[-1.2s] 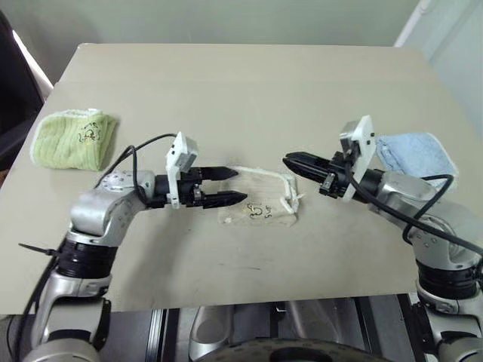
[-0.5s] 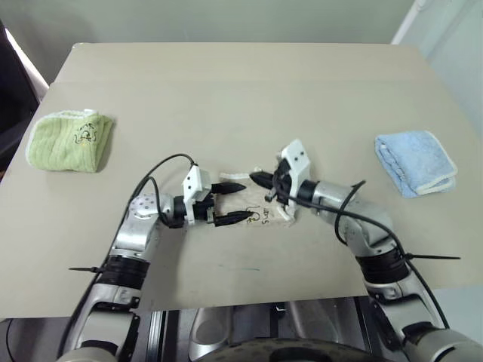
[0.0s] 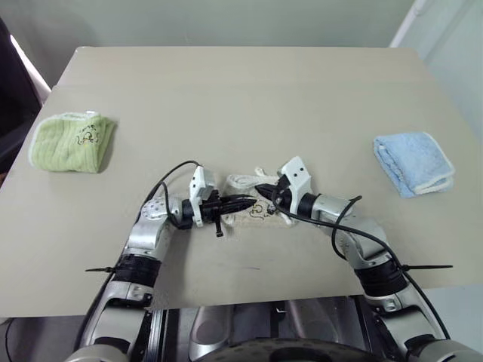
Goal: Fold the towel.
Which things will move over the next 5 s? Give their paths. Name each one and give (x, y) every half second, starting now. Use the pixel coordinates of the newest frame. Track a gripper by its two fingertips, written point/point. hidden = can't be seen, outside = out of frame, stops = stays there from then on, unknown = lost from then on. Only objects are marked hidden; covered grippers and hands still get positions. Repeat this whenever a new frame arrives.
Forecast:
beige towel: (259, 201) (254, 199) (257, 199) (257, 199) (257, 199) (261, 200) (258, 200) (255, 201) (252, 201) (250, 201) (263, 188)
left gripper: (255, 197)/(257, 201) (245, 191)/(248, 195) (238, 161)/(247, 186) (241, 179)/(246, 199) (243, 190)/(244, 193) (247, 205)/(247, 208) (243, 187)/(243, 189) (239, 191)/(239, 194) (237, 199)/(237, 201) (236, 202)/(236, 204) (246, 177)/(246, 180)
right gripper: (256, 186)/(254, 188) (259, 183)/(258, 186) (264, 182)/(263, 183) (259, 174)/(257, 176) (257, 176)/(256, 178) (268, 185)/(267, 187) (298, 180)/(286, 194) (297, 192)/(288, 201) (281, 198)/(280, 203) (272, 203)/(273, 204) (282, 185)/(283, 187)

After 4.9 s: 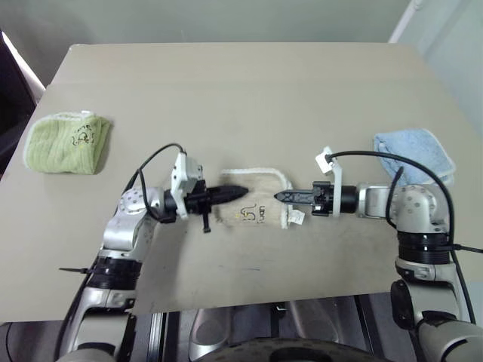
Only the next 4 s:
beige towel: (254, 198) (300, 148) (404, 119) (426, 143) (429, 147) (433, 151) stops
left gripper: (248, 189)/(248, 191) (239, 132)/(239, 135) (262, 156)/(262, 158) (265, 158)/(265, 161) (265, 158)/(265, 161) (264, 157)/(264, 160) (260, 158)/(260, 160) (258, 160)/(258, 162) (251, 167)/(252, 170)
right gripper: (274, 195)/(275, 197) (314, 145)/(315, 147) (418, 112)/(417, 116) (440, 137)/(439, 141) (442, 149)/(441, 153) (443, 161)/(443, 166) (438, 157)/(440, 165) (456, 165)/(458, 172) (419, 157)/(396, 167)

